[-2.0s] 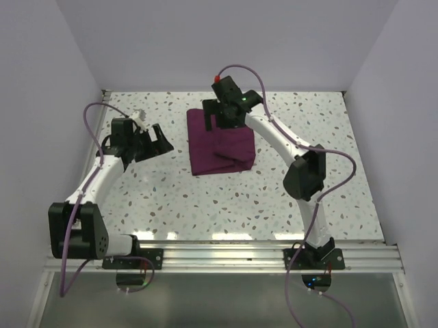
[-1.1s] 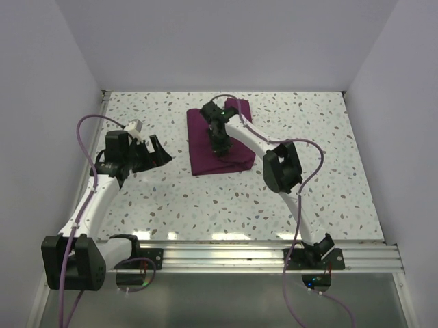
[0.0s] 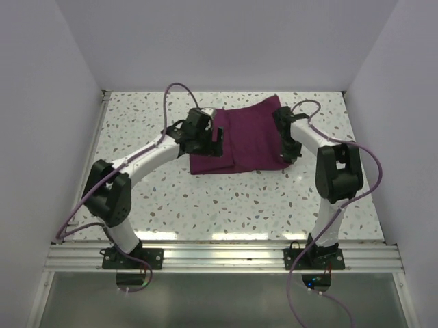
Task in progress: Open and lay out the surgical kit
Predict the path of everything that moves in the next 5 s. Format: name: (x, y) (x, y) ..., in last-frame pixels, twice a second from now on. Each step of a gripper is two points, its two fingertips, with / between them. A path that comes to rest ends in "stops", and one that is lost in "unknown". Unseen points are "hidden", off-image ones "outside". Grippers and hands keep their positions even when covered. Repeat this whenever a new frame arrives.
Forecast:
purple cloth wrap: (240, 139) (247, 142) (247, 142) (247, 142) (247, 141) (247, 142) (247, 142) (247, 142) (237, 142) (228, 144) (227, 144)
robot's left gripper: (201, 151)/(221, 153) (219, 163)/(234, 166) (223, 158)/(241, 163) (233, 162)/(240, 164) (232, 151)/(235, 151) (203, 146)/(217, 147) (232, 152)/(245, 154) (232, 159)/(233, 159) (193, 142)/(194, 142) (153, 184)/(176, 179) (147, 185)/(171, 180)
robot's right gripper: (293, 162)/(293, 162) (296, 157)/(317, 162) (292, 155)/(312, 162) (293, 154)/(314, 160) (294, 144)/(315, 151) (292, 133)/(313, 140) (294, 147)/(315, 153) (296, 148)/(317, 154) (288, 129)/(309, 136) (279, 125)/(297, 135) (287, 123)/(302, 134)

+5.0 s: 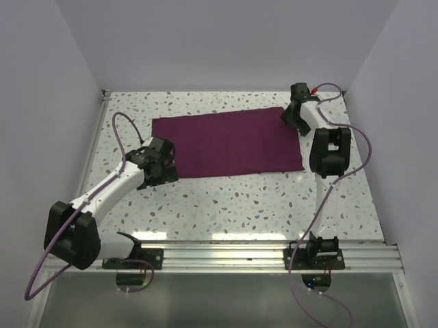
purple cloth wrap: (227, 144) (227, 144) (227, 144) (227, 144) (227, 144) (227, 145) (229, 156) (221, 179) stops
robot's left gripper: (147, 186)/(170, 180) (147, 188)/(170, 182) (147, 192)/(171, 186) (148, 196)/(171, 190) (154, 183)/(177, 177) (149, 181)/(172, 173) (140, 167)/(163, 154) (135, 178)/(156, 162) (146, 169)/(170, 160) (140, 136)/(161, 129) (146, 137)/(165, 131)
robot's right gripper: (288, 123)/(302, 134) (289, 114)/(302, 124) (289, 120)/(296, 125) (288, 124)/(288, 124) (293, 122)/(293, 122) (289, 129)/(289, 129) (291, 210)/(291, 210) (289, 220)/(304, 225) (287, 194)/(312, 202) (277, 144)/(297, 156) (283, 140)/(301, 149)

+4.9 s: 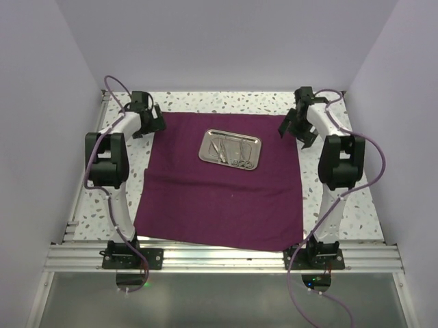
purple cloth wrap: (222, 182) (222, 181) (222, 173) (221, 172) (221, 172) (221, 172) (223, 178) (225, 182) stops
steel instrument tray: (230, 150) (230, 150) (230, 144) (226, 141) (226, 141) (226, 141) (227, 144) (230, 148) (231, 149) (231, 149) (222, 146)
steel tweezers: (220, 150) (220, 150) (220, 145) (217, 142) (217, 142) (217, 142) (218, 145) (221, 149) (221, 150) (221, 150) (213, 146)
flat steel scalpel handle: (217, 150) (217, 150) (217, 145) (213, 142) (213, 141) (213, 141) (213, 144) (216, 148) (216, 149) (216, 149) (208, 146)
slim steel forceps: (224, 150) (224, 150) (224, 145) (221, 142) (220, 142) (220, 142) (221, 145) (224, 150) (224, 150) (224, 150) (216, 147)
steel ring-handled scissors: (242, 155) (242, 155) (242, 149) (239, 147) (238, 146) (238, 146) (239, 149) (242, 154) (242, 154) (242, 154) (234, 151)
robot's left gripper: (143, 136)/(163, 129) (154, 132)/(161, 130) (160, 122)/(160, 122) (151, 124)/(152, 124) (132, 120)/(153, 111) (172, 183)/(190, 180) (177, 199)/(193, 196) (177, 192)/(197, 188) (192, 137)/(203, 137) (203, 139)/(205, 139) (201, 138)/(201, 138)
robot's right gripper: (284, 137)/(302, 148) (285, 141)/(293, 145) (286, 135)/(286, 135) (286, 133)/(298, 140) (295, 139)/(313, 150) (279, 195)/(279, 195) (279, 204)/(279, 204) (279, 201)/(294, 208) (282, 172)/(297, 179) (284, 175)/(299, 183) (284, 176)/(298, 182)

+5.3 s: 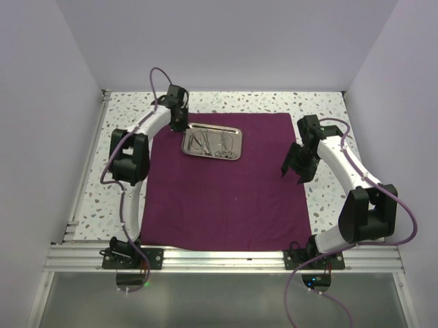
steel instrument tray: (212, 141) (185, 131) stops
steel tweezers: (203, 143) (177, 133) (174, 135) (174, 135) (174, 135) (175, 134) (172, 134) (163, 136) (178, 145) (249, 175) (279, 196)
flat steel scalpel handle: (198, 142) (172, 133) (168, 135) (168, 135) hidden hidden hidden hidden (171, 130) stops
slim steel forceps: (207, 143) (181, 133) (179, 134) (179, 134) (179, 134) (180, 133) stops
steel ring-handled scissors: (224, 147) (198, 135) stops
robot's left gripper: (185, 132)/(185, 132) (155, 122)/(156, 122) (144, 117)/(163, 114) (176, 141)/(184, 141) (174, 142)/(181, 141) (172, 142)/(179, 141) (176, 137)/(177, 137) (157, 130)/(158, 130) (175, 146)/(176, 146) (257, 180)/(257, 180) (280, 201)/(285, 200)
robot's right gripper: (284, 176)/(298, 182) (284, 177)/(298, 183) (283, 176)/(296, 182) (283, 177)/(296, 182) (283, 178)/(296, 183) (283, 179)/(296, 184) (282, 178)/(295, 183) (280, 176)/(292, 181) (281, 172)/(293, 178) (291, 171)/(312, 184) (297, 177)/(320, 191)

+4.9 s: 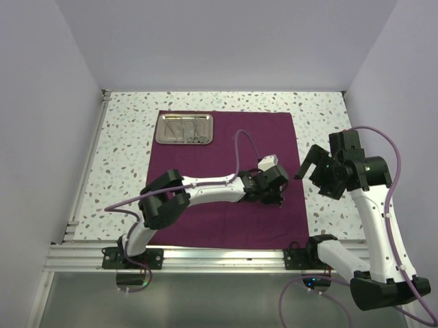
flat steel scalpel handle: (171, 130) (171, 130) hidden (171, 130) (171, 130) (172, 128) (176, 122) (212, 135) (240, 140) (245, 136) (254, 143)
robot's left gripper: (280, 199)/(281, 199) (278, 190)/(293, 189) (170, 114)/(185, 110) (162, 121)/(173, 120) (166, 126)/(175, 125) (169, 126)/(170, 126) (170, 119)/(170, 119) (227, 138)/(227, 138) (242, 134)/(242, 134) (247, 132)/(247, 132) (249, 132)/(249, 132)
robot's right gripper: (297, 176)/(319, 191) (299, 177)/(322, 191) (297, 163)/(320, 177) (294, 159)/(317, 172) (292, 160)/(314, 171) (292, 160)/(314, 172) (291, 160)/(313, 171) (272, 147)/(289, 160) (252, 134)/(261, 144) (244, 138)/(253, 146) (242, 143)/(243, 143)

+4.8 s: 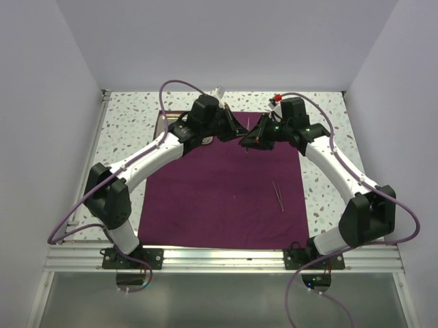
flat steel scalpel handle: (247, 135) (267, 157) (280, 192) (288, 209) stops
robot's left gripper: (248, 132)/(248, 132) (222, 127)/(243, 121) (184, 131)/(206, 130) (178, 124)/(196, 124) (169, 130)/(182, 129) (175, 129)/(180, 129) (176, 127)/(176, 127) (189, 110)/(189, 110) (225, 119)/(225, 118) (183, 125)/(198, 124) (180, 136)/(190, 136)
robot's right gripper: (241, 143)/(242, 143) (261, 160)/(262, 160) (283, 204)/(286, 204) (280, 196)/(294, 199) (282, 183)/(296, 186) (283, 185)/(296, 188) (279, 178)/(293, 181) (247, 138)/(259, 145) (238, 123)/(248, 131) (244, 146)/(255, 152) (249, 153)/(260, 159)

